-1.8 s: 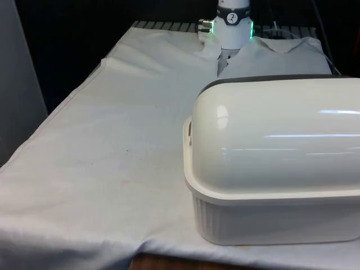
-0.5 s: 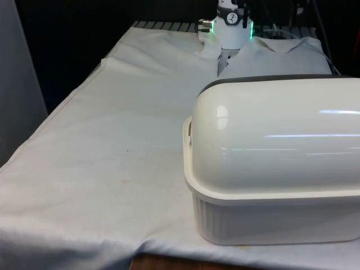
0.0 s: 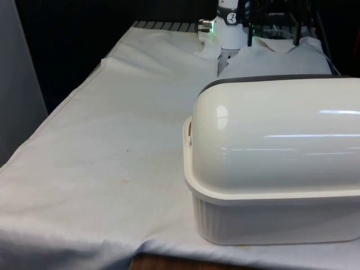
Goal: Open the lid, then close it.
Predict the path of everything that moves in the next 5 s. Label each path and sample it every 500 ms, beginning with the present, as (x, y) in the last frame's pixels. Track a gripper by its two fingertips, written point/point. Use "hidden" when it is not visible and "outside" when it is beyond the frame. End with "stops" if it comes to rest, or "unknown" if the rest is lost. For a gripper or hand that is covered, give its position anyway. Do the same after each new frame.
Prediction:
black robot gripper: (249, 46)/(296, 45) (247, 62)/(293, 61) (244, 74)/(290, 74) (241, 83)/(286, 83) (238, 93)/(284, 93) (244, 101)/(277, 101) (256, 105)/(266, 105) (265, 105)/(270, 105) (267, 105)/(272, 105) stops

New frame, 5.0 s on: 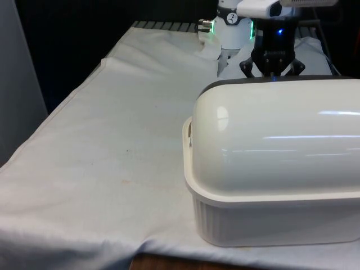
black robot gripper: (268, 106)/(273, 106) (268, 105)/(273, 105) (270, 103)/(275, 103) (271, 105)/(276, 105) (273, 103)/(278, 103) (274, 99)/(279, 99) (277, 93)/(282, 93) (281, 86)/(286, 86) (287, 79)/(292, 79) (292, 72)/(298, 72) (299, 55)/(305, 55)

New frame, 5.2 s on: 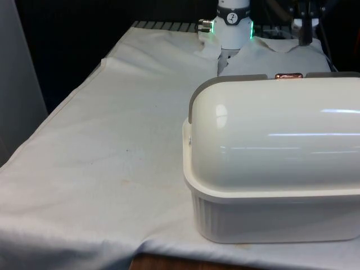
black robot gripper: (302, 44)/(309, 44) (310, 19)/(317, 19) (313, 6)/(319, 6) outside (302, 14)/(309, 14) (299, 27)/(305, 27) (298, 31)/(307, 31) (288, 29)/(318, 29) (274, 29)/(340, 28) (276, 43)/(342, 44) (291, 53)/(327, 53)

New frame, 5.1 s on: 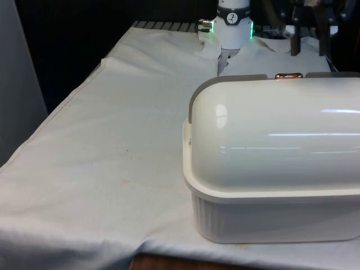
black robot gripper: (295, 55)/(323, 55) (304, 63)/(311, 63) (303, 71)/(309, 71) (301, 74)/(307, 74) (298, 77)/(304, 77) (294, 76)/(300, 76) (290, 71)/(297, 71) (287, 72)/(293, 72) (284, 77)/(290, 77) (281, 80)/(287, 80) (278, 75)/(286, 75)

